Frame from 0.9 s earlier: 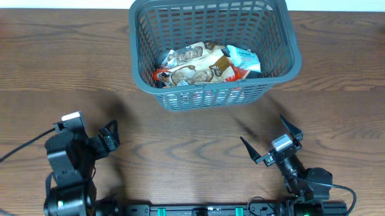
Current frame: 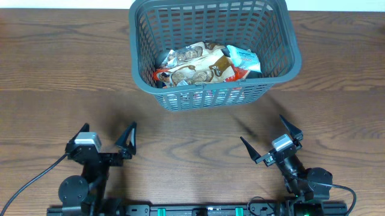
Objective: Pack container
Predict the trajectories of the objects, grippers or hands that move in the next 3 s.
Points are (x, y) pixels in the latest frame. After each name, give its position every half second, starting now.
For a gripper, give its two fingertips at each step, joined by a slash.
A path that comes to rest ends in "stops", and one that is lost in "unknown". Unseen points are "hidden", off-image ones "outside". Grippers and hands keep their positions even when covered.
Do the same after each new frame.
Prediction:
robot's left gripper: (91, 123)/(125, 124) (97, 118)/(130, 120) (102, 120)/(133, 122) stops

